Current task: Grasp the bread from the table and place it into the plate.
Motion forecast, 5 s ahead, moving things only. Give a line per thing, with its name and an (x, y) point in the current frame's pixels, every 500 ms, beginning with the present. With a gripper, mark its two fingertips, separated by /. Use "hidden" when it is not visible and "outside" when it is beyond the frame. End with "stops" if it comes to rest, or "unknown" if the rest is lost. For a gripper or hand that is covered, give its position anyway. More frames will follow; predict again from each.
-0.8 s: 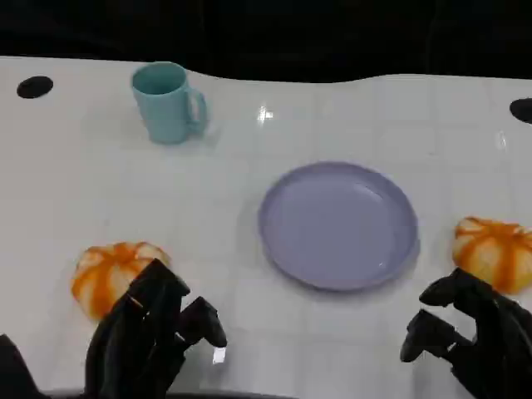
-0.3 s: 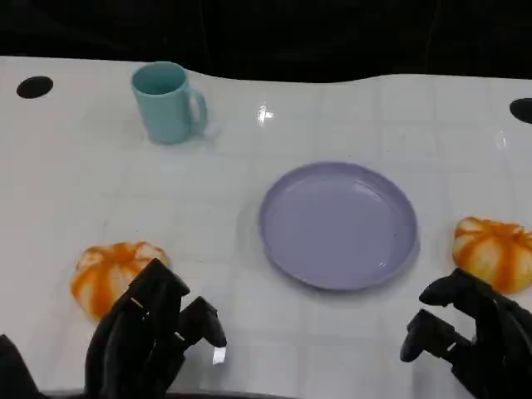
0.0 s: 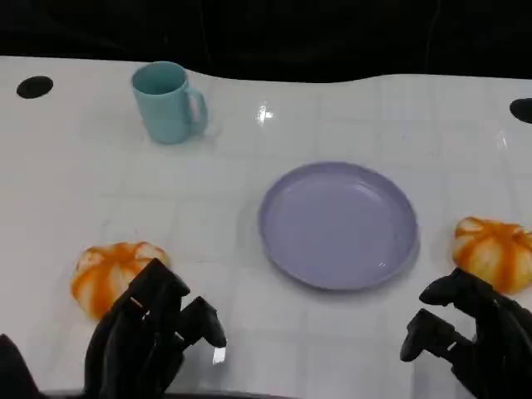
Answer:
orange-striped bread bun: (120, 281) (120, 281) (120, 281) (120, 281) (120, 281) (122, 280) (126, 273) (134, 263) (149, 248) (190, 215) (235, 177)
left robot hand: (221, 342)/(185, 291) (212, 305)/(229, 261) (174, 322)/(193, 226) (142, 316)/(169, 212) (127, 319)/(161, 224) (128, 313)/(156, 234) (132, 296)/(154, 239) (133, 281)/(151, 234) (146, 267)/(164, 222) (187, 234)/(204, 190) (232, 196)/(250, 152)
right robot hand: (405, 357)/(422, 298) (403, 357)/(421, 298) (403, 357)/(421, 298) (403, 358)/(421, 299) (403, 359)/(421, 300) (403, 360)/(421, 301) (403, 362)/(420, 302) (402, 362)/(419, 303) (402, 360)/(418, 301) (398, 361)/(413, 302) (394, 364)/(410, 305)

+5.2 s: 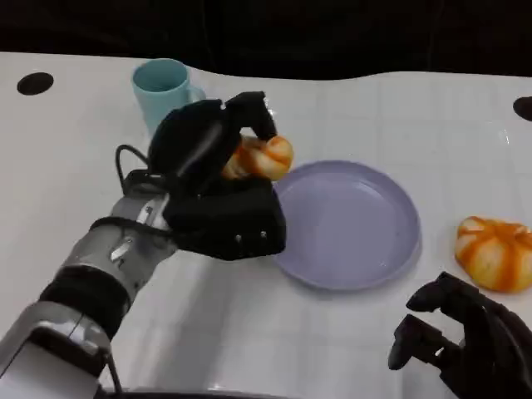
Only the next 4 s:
orange-striped bread bun: (252, 161) (309, 173) (338, 195) (341, 214) (357, 229) (357, 237) stops
left robot hand: (249, 181)/(269, 137) (308, 194)/(328, 152) (332, 216)/(358, 173) (331, 234)/(369, 180) (341, 234)/(377, 159) (344, 221)/(375, 146) (318, 227)/(343, 173) (281, 255)/(290, 213) (237, 310)/(213, 259)

